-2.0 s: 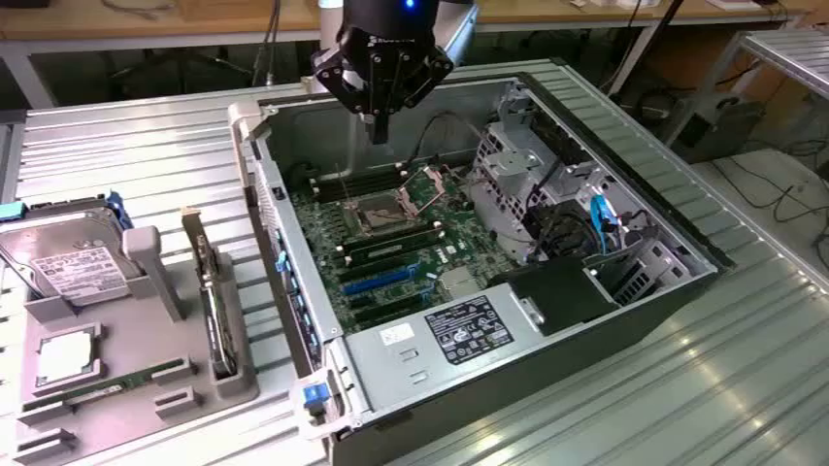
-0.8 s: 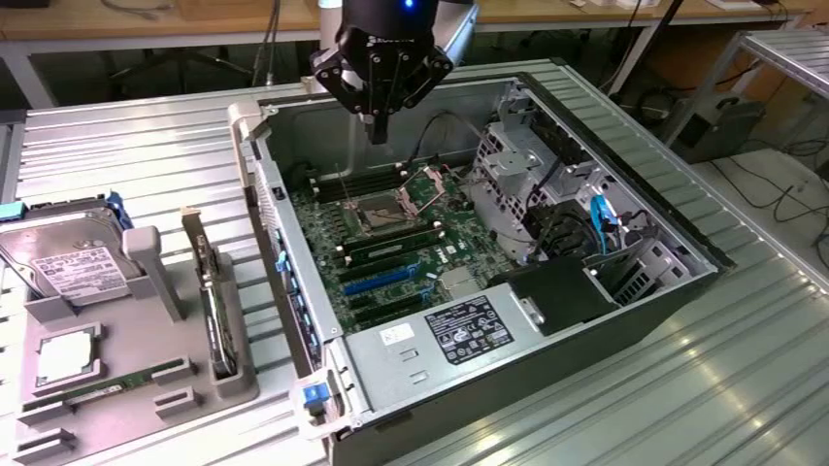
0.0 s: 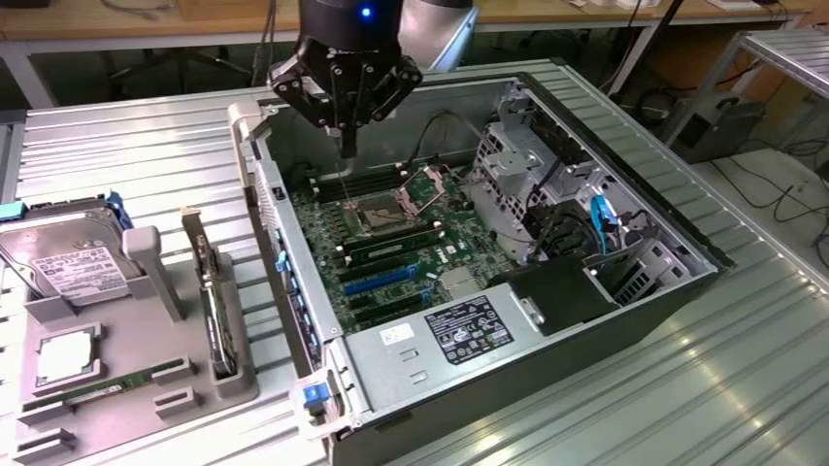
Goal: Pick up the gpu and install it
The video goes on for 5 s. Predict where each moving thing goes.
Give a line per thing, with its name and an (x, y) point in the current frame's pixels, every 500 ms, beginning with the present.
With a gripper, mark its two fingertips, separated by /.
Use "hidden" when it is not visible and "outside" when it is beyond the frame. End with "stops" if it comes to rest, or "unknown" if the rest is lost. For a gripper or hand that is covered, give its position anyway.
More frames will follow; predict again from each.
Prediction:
black two-finger gripper: (345, 157)/(352, 157) (321, 167)/(329, 167) (294, 178)/(303, 177) (263, 190)/(272, 189) (228, 203)/(239, 202) (190, 222)/(200, 219) (175, 231)/(186, 229) (173, 234)/(183, 231) (171, 235)/(184, 232) (170, 236)/(187, 232) (161, 244)/(200, 236)

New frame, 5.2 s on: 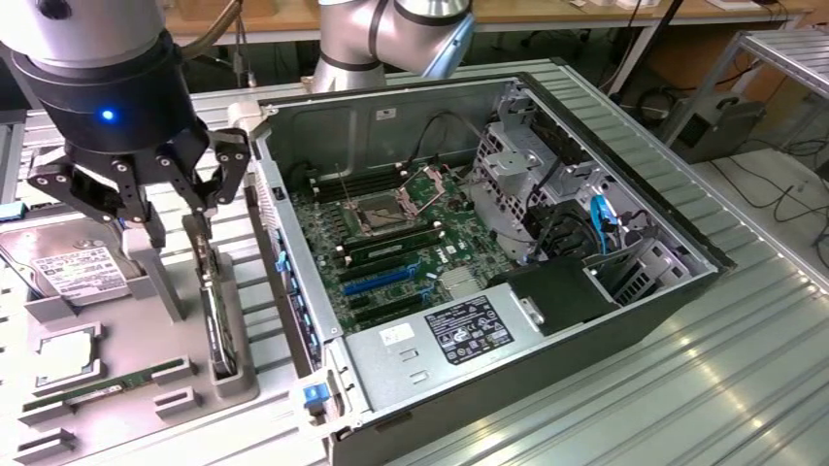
black two-finger gripper: (158, 247)/(206, 238) (163, 265)/(209, 256) (167, 278)/(212, 269) (170, 285)/(215, 276) (173, 291)/(217, 282) (176, 297)/(219, 288) (179, 303)/(221, 294) (181, 308)/(222, 299) (183, 311)/(224, 302) (184, 315)/(226, 306) (185, 318)/(227, 309)

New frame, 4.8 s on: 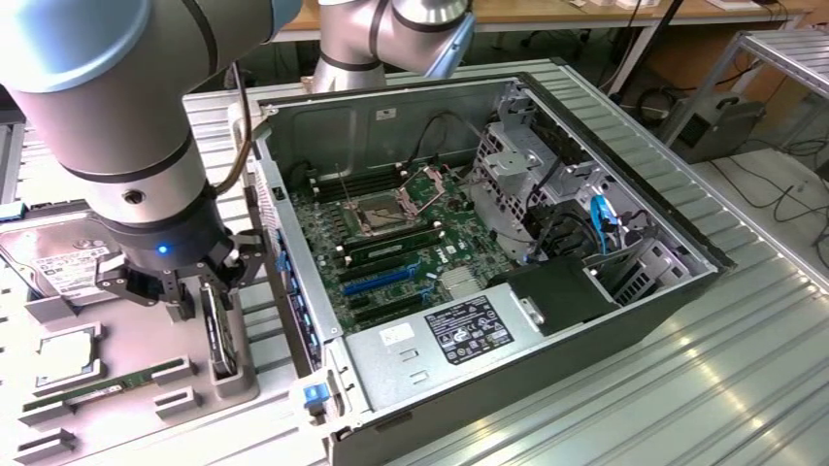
graphics card: (214, 308) (214, 308) (214, 308) (214, 308) (213, 308) (212, 308) (213, 308) (214, 306) (214, 304) (211, 297) (206, 286)
black two-finger gripper: (185, 317)/(227, 308) (185, 319)/(227, 310) (186, 320)/(227, 311) (187, 321)/(227, 312) (193, 320)/(223, 313) (198, 320)/(220, 313) (199, 319)/(221, 313) (199, 318)/(223, 311) (199, 316)/(223, 309) (196, 308)/(220, 302) (191, 297)/(216, 291)

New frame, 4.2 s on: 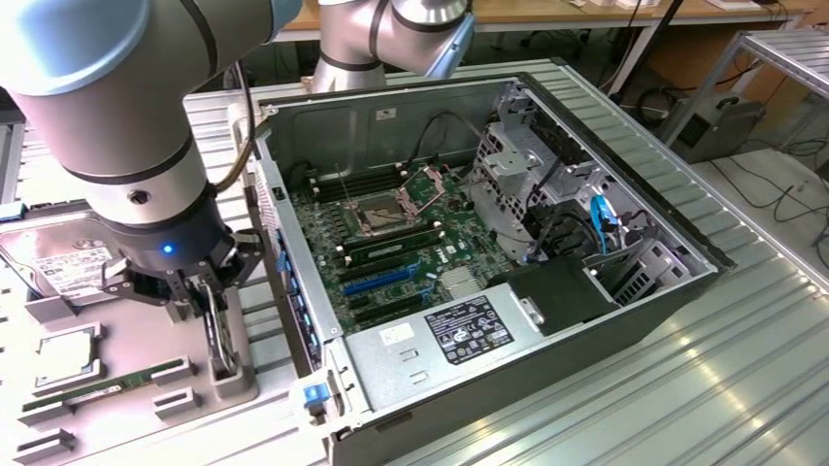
graphics card: (214, 303) (209, 292) (204, 282) (200, 271) (195, 261) (191, 249) (188, 237) (194, 215) (211, 195) (233, 177) (265, 170)
black two-finger gripper: (199, 315)/(223, 308) (194, 304)/(218, 297) (189, 293)/(214, 286) (184, 282)/(210, 275) (178, 271)/(205, 265) (174, 258)/(202, 252) (170, 243)/(199, 238) (176, 225)/(207, 220) (194, 205)/(225, 200) (216, 183)/(247, 179) (250, 172)/(280, 168)

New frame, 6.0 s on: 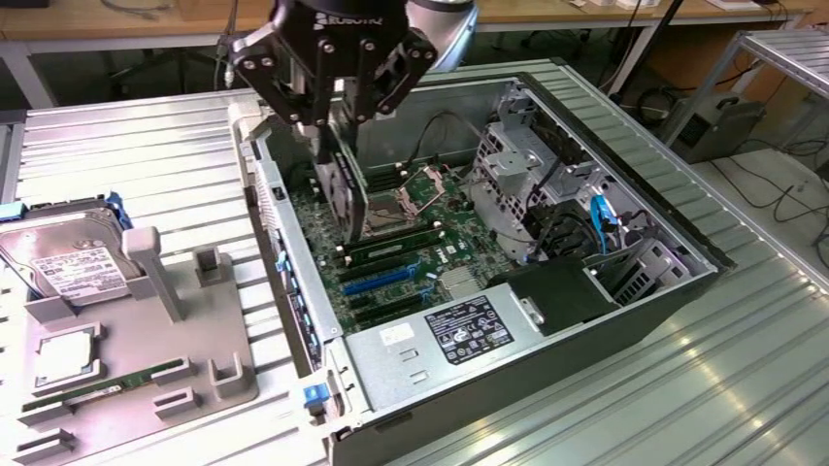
graphics card: (337, 164) (361, 165) (386, 166) (409, 167) (425, 168) (436, 169) stops
black two-finger gripper: (323, 163)/(347, 158) (348, 164)/(371, 159) (373, 166)/(395, 160) (397, 167)/(418, 160) (416, 168)/(434, 160) (428, 169)/(445, 161) (434, 170)/(451, 162) stops

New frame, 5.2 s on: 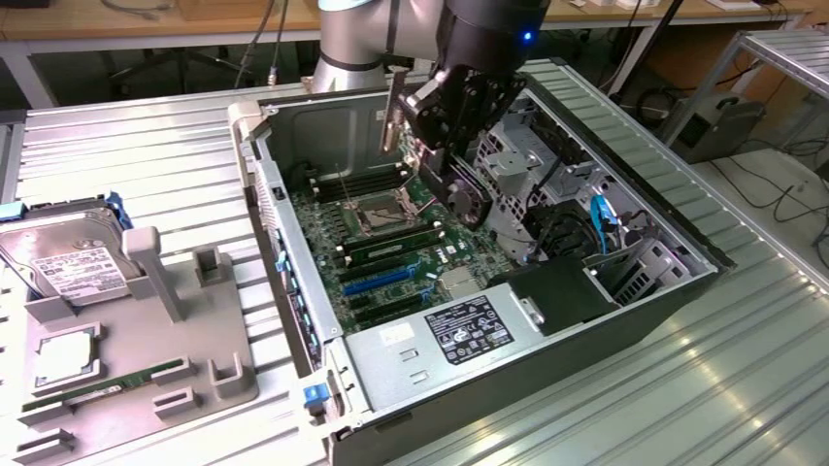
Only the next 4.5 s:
graphics card: (439, 168) (438, 169) (436, 169) (435, 170) (433, 172) (431, 174) (430, 177) (427, 180) (425, 183) (423, 186)
black two-finger gripper: (437, 173)/(451, 163) (437, 175)/(449, 164) (437, 177)/(448, 165) (437, 180)/(447, 167) (438, 183)/(446, 169) (438, 185)/(446, 172) (439, 188)/(445, 174) (440, 190)/(444, 176) stops

